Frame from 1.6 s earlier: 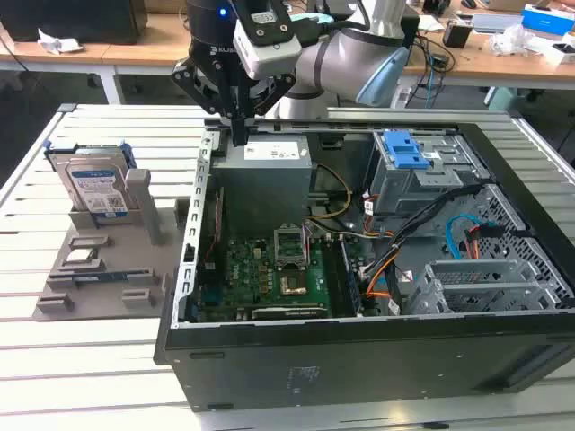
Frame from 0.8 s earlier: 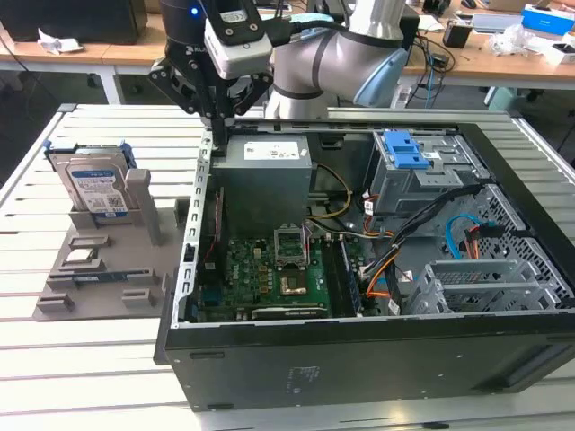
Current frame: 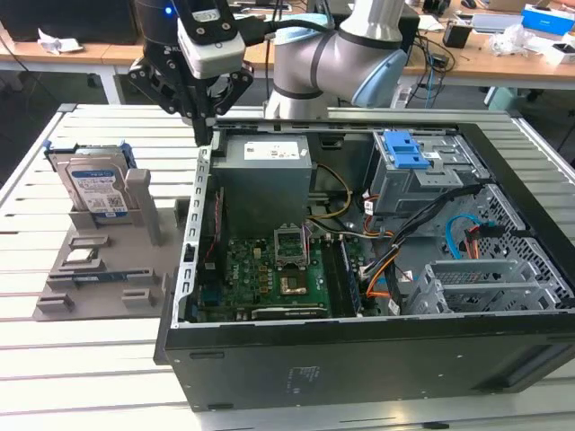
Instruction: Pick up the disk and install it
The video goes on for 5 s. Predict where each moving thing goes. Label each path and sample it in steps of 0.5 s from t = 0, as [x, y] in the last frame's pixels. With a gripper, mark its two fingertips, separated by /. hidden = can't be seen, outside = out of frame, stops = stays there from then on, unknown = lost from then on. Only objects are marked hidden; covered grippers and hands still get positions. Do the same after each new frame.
black robot gripper: [200, 145]/[207, 144] [192, 145]/[198, 144] [184, 145]/[190, 144] [176, 145]/[182, 144] [165, 145]/[172, 144] [157, 145]/[164, 144] [145, 145]/[151, 144] [134, 145]/[140, 143] [126, 145]/[132, 143] [114, 145]/[120, 143] [102, 145]/[108, 143]

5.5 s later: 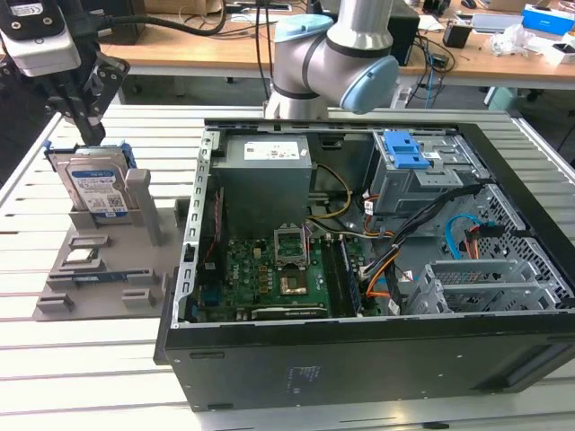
black robot gripper: [91, 145]/[97, 143] [83, 145]/[89, 143] [77, 145]/[83, 143] [71, 145]/[77, 143] [64, 145]/[71, 143] [57, 145]/[64, 143] [50, 145]/[56, 143] [43, 145]/[49, 143] [37, 144]/[43, 142] [31, 144]/[37, 142] [24, 144]/[30, 142]

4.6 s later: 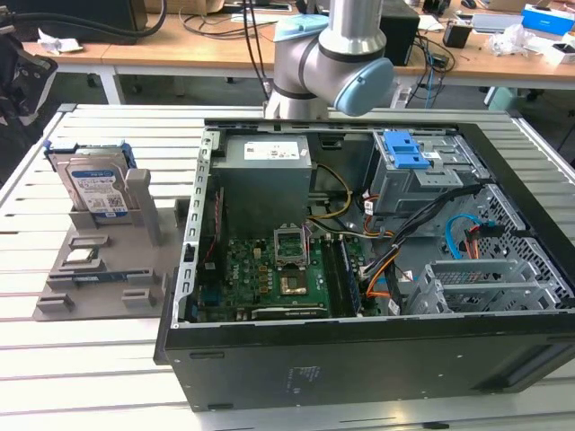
black robot gripper: [30, 144]/[36, 142] [22, 144]/[29, 142] [16, 145]/[22, 143] [10, 145]/[16, 143] [5, 144]/[10, 142] [0, 143]/[5, 142] [0, 142]/[3, 141] [0, 142]/[2, 140] [0, 142]/[2, 140] [4, 141]/[8, 140] [9, 141]/[15, 139]

